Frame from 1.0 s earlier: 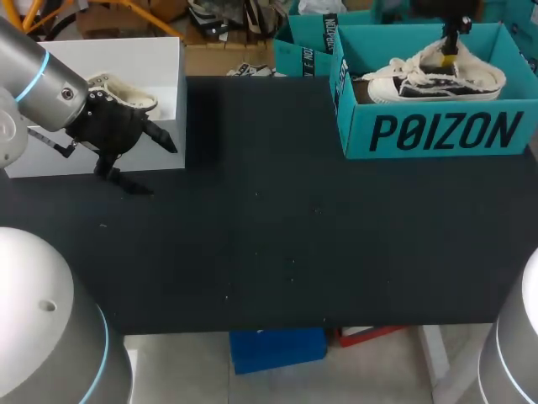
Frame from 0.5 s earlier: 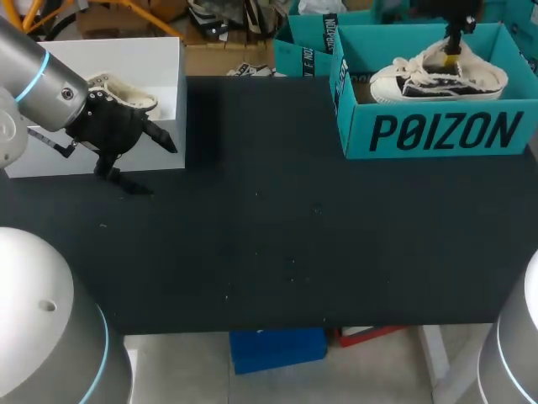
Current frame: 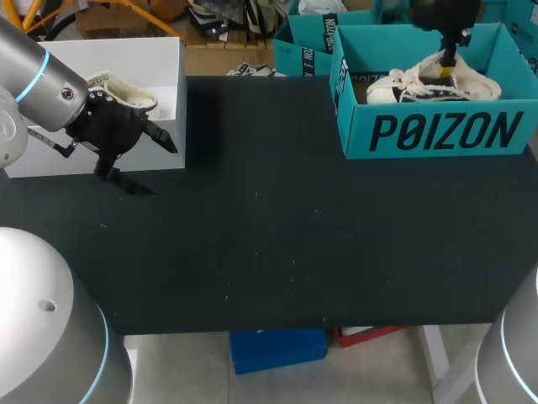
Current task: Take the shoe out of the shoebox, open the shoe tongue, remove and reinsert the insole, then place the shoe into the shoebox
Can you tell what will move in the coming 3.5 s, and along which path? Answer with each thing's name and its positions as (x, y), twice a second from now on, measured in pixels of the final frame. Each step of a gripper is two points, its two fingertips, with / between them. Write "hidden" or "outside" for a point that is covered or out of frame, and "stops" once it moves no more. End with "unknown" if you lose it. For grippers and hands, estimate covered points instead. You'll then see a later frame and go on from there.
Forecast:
black and white canvas sneaker: (435, 87) (429, 98) (423, 106) (419, 112) (416, 116) stops
robot's right gripper: (440, 79)/(440, 79) (435, 91)/(435, 91) (429, 101)/(429, 101) (424, 109)/(424, 108) (422, 114)/(422, 114) (424, 118)/(421, 114) (433, 103)/(424, 88) (435, 68)/(434, 53)

